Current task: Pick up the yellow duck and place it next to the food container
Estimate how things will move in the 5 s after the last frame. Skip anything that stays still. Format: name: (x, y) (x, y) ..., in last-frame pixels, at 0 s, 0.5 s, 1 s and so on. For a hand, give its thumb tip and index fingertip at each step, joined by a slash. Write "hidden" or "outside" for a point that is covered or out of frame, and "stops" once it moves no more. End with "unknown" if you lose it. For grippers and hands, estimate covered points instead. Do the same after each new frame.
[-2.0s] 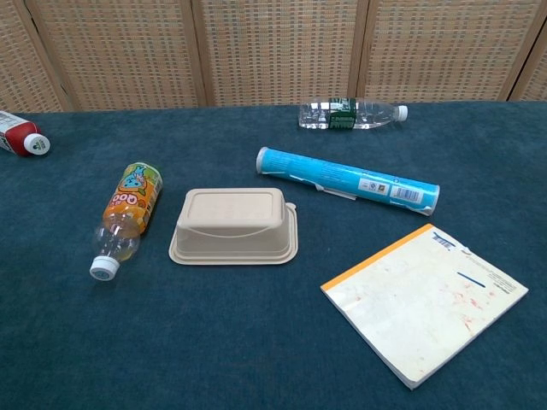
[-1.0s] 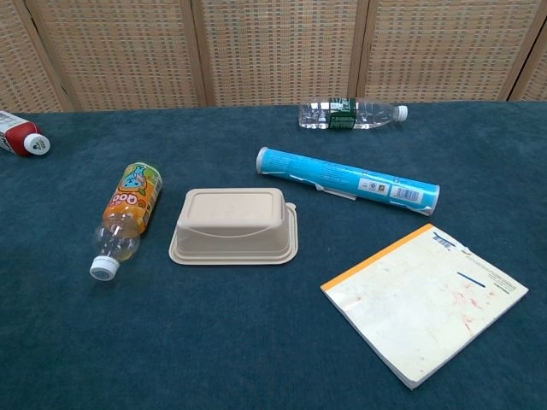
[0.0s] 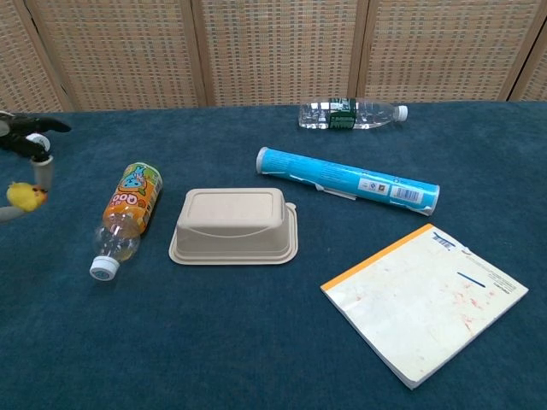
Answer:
yellow toy duck: (26, 196) (144, 198) (191, 251) (203, 267) (203, 274) (208, 268) (210, 263) (211, 264) (213, 271) stops
silver and black robot hand: (21, 210)/(43, 188) (138, 213)/(161, 191) (183, 266)/(208, 246) (195, 282)/(220, 263) (193, 289)/(219, 271) (198, 280)/(223, 266) (200, 275)/(224, 263) (201, 274)/(224, 264) (200, 273)/(234, 261) (200, 266)/(259, 242) (144, 166)/(201, 82)

